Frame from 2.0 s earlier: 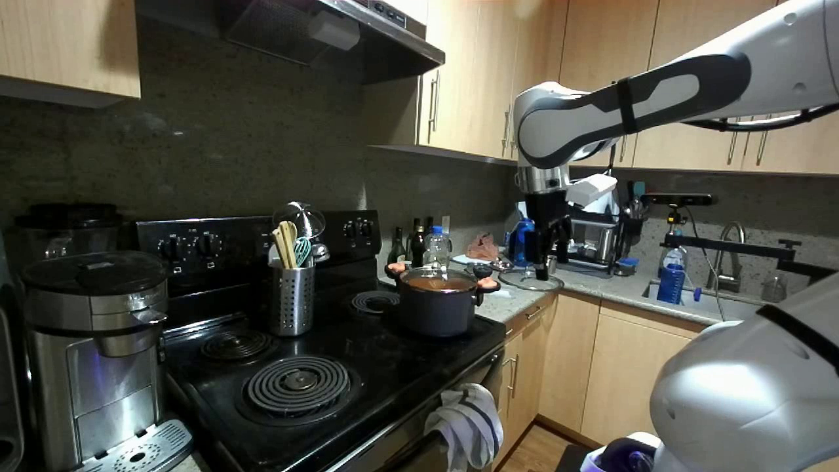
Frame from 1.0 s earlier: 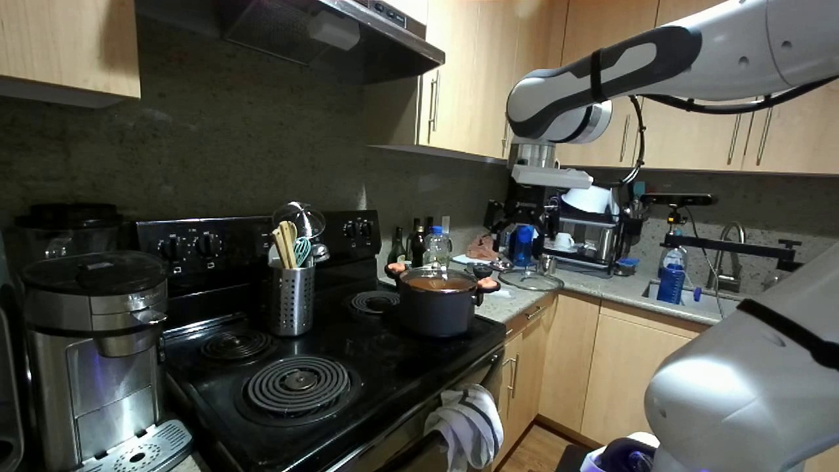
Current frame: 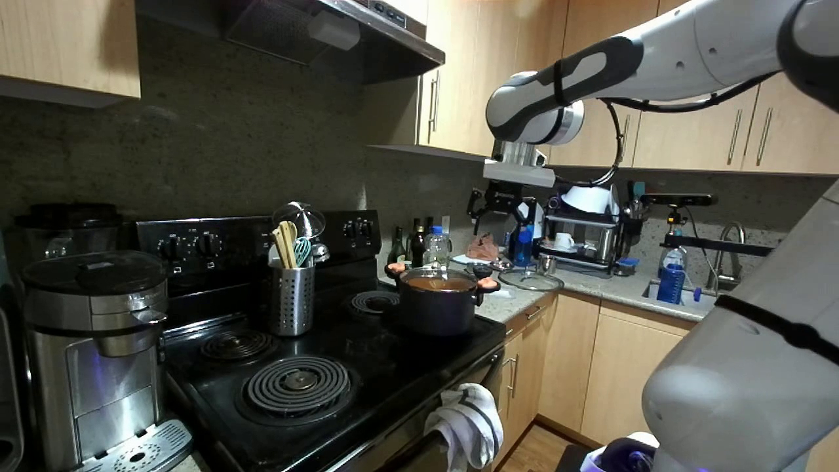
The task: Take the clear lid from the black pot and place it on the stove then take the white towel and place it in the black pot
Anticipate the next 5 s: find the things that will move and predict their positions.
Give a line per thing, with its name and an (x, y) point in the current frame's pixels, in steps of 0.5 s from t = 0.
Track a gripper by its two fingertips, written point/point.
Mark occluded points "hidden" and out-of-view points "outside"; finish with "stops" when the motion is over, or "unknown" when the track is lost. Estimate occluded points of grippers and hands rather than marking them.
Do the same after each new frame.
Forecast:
clear glass lid: (438, 278) (438, 278) (438, 278) (438, 278) (438, 278) (438, 278) (438, 278) (437, 278) (436, 276) (434, 273) (433, 261)
gripper: (513, 240)/(477, 234) (503, 244)/(469, 244) (502, 242)/(469, 244) (485, 243)/(454, 244) (461, 252)/(432, 254) (452, 260)/(423, 263) (451, 266)/(426, 268) (442, 268)/(434, 269) (439, 265)/(434, 265) (437, 260)/(432, 260) (436, 248)/(431, 248)

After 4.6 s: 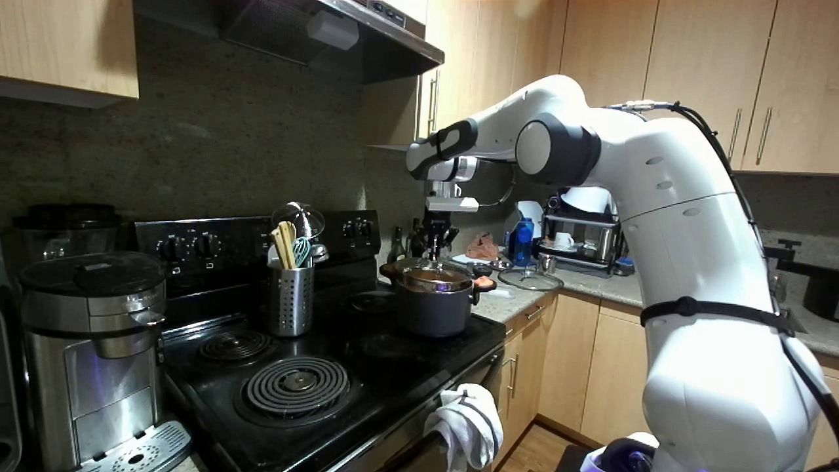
clear glass lid: (434, 273) (433, 258) (424, 249) (412, 256) (404, 269) (400, 280) (400, 282) (388, 293) (375, 318) (381, 342) (378, 353)
gripper: (437, 259)/(432, 259) (436, 243)/(431, 243) (429, 234)/(425, 234) (416, 239)/(411, 240) (406, 249)/(402, 251) (401, 257)/(397, 259) (402, 261)/(398, 263) (395, 271)/(390, 273) (375, 297)/(371, 299) (382, 320)/(377, 323) (379, 333)/(375, 336)

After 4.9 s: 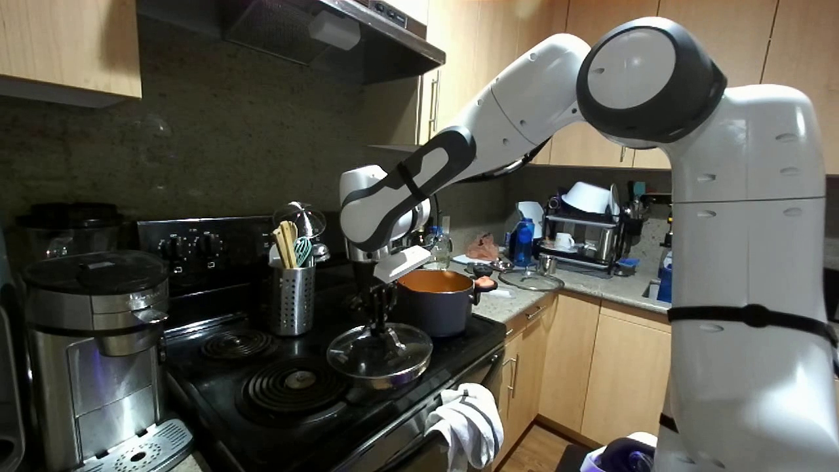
gripper: (380, 332)/(376, 335) (376, 333)/(372, 336) (382, 333)/(378, 335) (381, 335)/(376, 337) (384, 326)/(368, 334) (383, 306)/(355, 320) (413, 287)/(386, 305) (454, 309)/(429, 330) (460, 320)/(436, 342) (462, 337)/(436, 360) (478, 351)/(452, 373)

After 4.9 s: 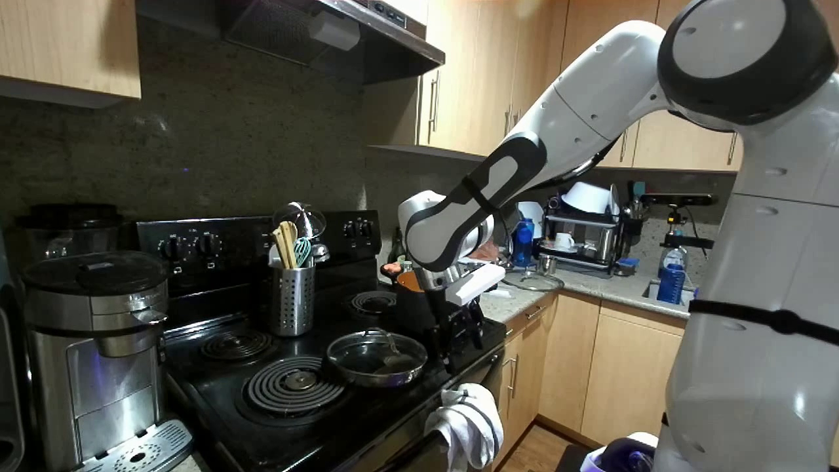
white striped towel: (467, 423) (467, 423) (467, 423) (467, 425) (466, 425) (464, 421) (464, 393) (457, 341) (437, 285) (422, 258) (421, 254)
gripper: (478, 349)/(452, 371) (476, 374)/(451, 396) (469, 386)/(444, 407) (466, 392)/(445, 411) (459, 400)/(452, 406) (456, 391)/(453, 393) (462, 357)/(459, 359) (461, 303)/(457, 304) (446, 249)/(442, 249) (435, 228)/(431, 227) (433, 224)/(430, 223)

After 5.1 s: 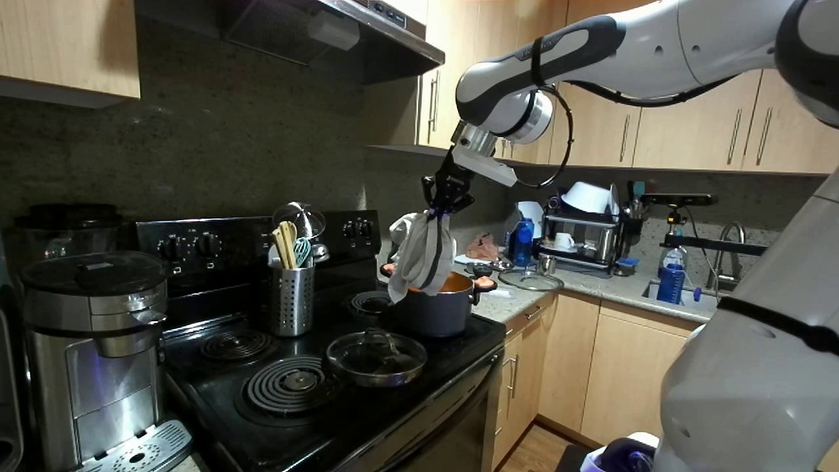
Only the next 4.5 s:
white striped towel: (421, 253) (417, 241) (424, 241) (427, 257) (434, 271) hidden hidden hidden hidden hidden
gripper: (433, 224)/(430, 223) (433, 212)/(429, 211) (437, 213)/(434, 212) (439, 232)/(436, 231) (446, 245)/(443, 244) (454, 247)/(443, 244) (461, 235)/(433, 226) (466, 211)/(434, 202) (476, 214)/(440, 209) (477, 215)/(441, 212)

